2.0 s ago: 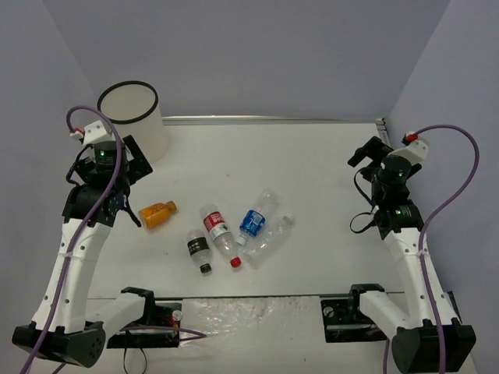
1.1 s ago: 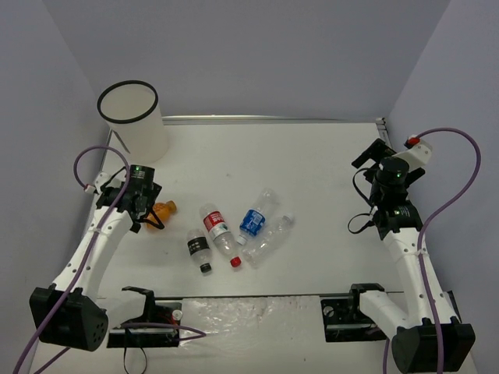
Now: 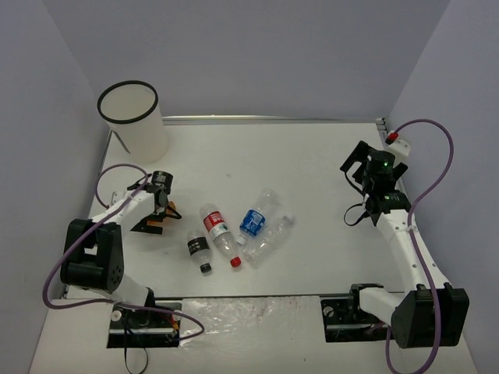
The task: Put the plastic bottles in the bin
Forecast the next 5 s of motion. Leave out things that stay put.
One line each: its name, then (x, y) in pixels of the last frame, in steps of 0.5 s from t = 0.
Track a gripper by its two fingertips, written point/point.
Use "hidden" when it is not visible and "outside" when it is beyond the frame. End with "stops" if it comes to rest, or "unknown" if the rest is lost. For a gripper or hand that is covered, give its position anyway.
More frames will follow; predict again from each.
orange bottle: (157, 214) (156, 212) (145, 139) (128, 91) hidden hidden hidden hidden hidden hidden hidden
small bottle with black label: (199, 250) (199, 250) (199, 250) (199, 250) (199, 250) (199, 250) (199, 250) (199, 250) (196, 249) (182, 225) (152, 144)
left gripper: (161, 231)/(161, 201) (159, 227)/(164, 202) (148, 148)/(166, 129) (125, 97)/(146, 83) (105, 90)/(145, 86) (134, 117)/(191, 109) (163, 195)/(199, 190) (178, 244)/(211, 234) (182, 249)/(210, 240) (171, 226)/(195, 217) (139, 152)/(166, 138)
right gripper: (342, 170)/(366, 189) (346, 167)/(372, 187) (349, 167)/(376, 187) (349, 168)/(373, 188) (345, 171)/(370, 189) (344, 169)/(368, 189) (345, 162)/(370, 182) (343, 147)/(370, 168) (329, 149)/(356, 168) stops

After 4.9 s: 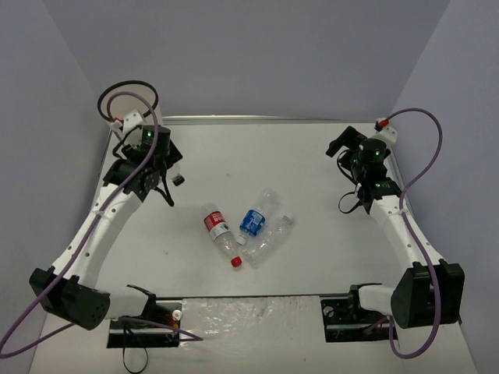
small bottle with black label: (165, 161) (118, 97) hidden hidden hidden hidden hidden hidden hidden hidden hidden
bottle with red label: (221, 235) (221, 235) (221, 235) (221, 235) (221, 235) (221, 235) (221, 235) (212, 233) (172, 170) (123, 88) hidden
left gripper: (152, 168)/(179, 155) (104, 109)/(131, 91) (95, 102)/(129, 81) (103, 106)/(153, 87) (147, 185)/(189, 165) (187, 215)/(223, 197) (194, 224)/(225, 209) (191, 225)/(217, 211) (149, 166)/(173, 150) (92, 88)/(122, 68) (93, 78)/(123, 62)
right gripper: (328, 153)/(355, 172) (330, 151)/(357, 170) (332, 151)/(358, 170) (330, 154)/(356, 173) (331, 161)/(356, 180) (332, 173)/(354, 191) (340, 167)/(364, 188) (344, 166)/(369, 188) (341, 158)/(367, 179) (321, 152)/(349, 169) (312, 156)/(342, 168)

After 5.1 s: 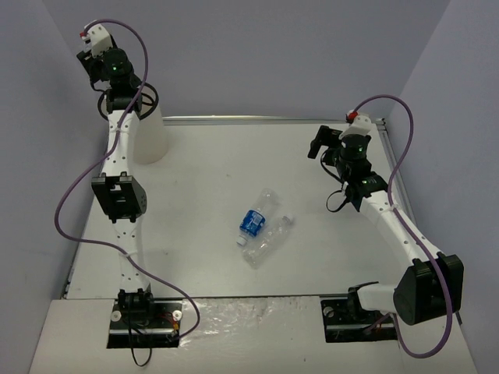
bottle with blue label: (257, 216) (257, 216) (257, 216) (257, 216) (257, 216) (253, 213) (219, 168) (152, 91) (120, 76) hidden (134, 111)
left gripper: (95, 78)/(125, 64) (83, 80)/(130, 58) (100, 109)/(153, 94) (180, 158)/(212, 151) (229, 184)/(256, 194) (246, 197)/(266, 207) (203, 157)/(228, 160) (126, 91)/(160, 83) (105, 75)/(134, 65) (107, 99)/(146, 79) (88, 92)/(141, 77)
right gripper: (310, 157)/(341, 168) (310, 163)/(339, 174) (311, 172)/(338, 185) (312, 175)/(337, 189) (312, 172)/(337, 188) (311, 178)/(336, 192) (309, 185)/(335, 198) (312, 175)/(338, 188) (310, 174)/(337, 183) stops

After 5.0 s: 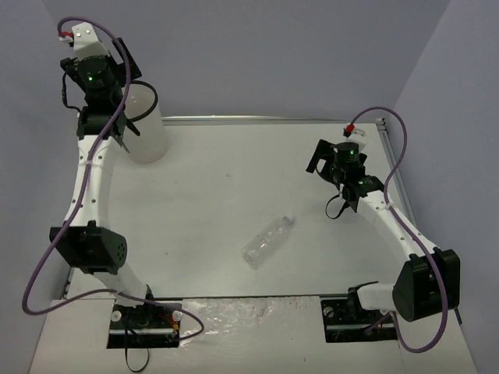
clear unlabeled bottle: (268, 239) (268, 239) (268, 239) (263, 233) (255, 220) (178, 126) (121, 76) (117, 84) (122, 95) (123, 96) (126, 97)
left gripper: (83, 89)/(137, 73) (165, 136)/(196, 123) (230, 201)/(254, 208) (254, 225)/(276, 238) (248, 215)/(266, 225) (164, 130)/(194, 129) (107, 86)/(138, 75) (102, 94)/(132, 80) (90, 106)/(127, 86) (93, 107)/(130, 90) (95, 111)/(131, 95)
right gripper: (309, 171)/(334, 183) (298, 196)/(324, 206) (304, 173)/(328, 188) (304, 156)/(327, 172) (301, 156)/(325, 172) (309, 154)/(333, 170) (315, 152)/(340, 169) (315, 155)/(340, 171) (316, 157)/(341, 173) stops

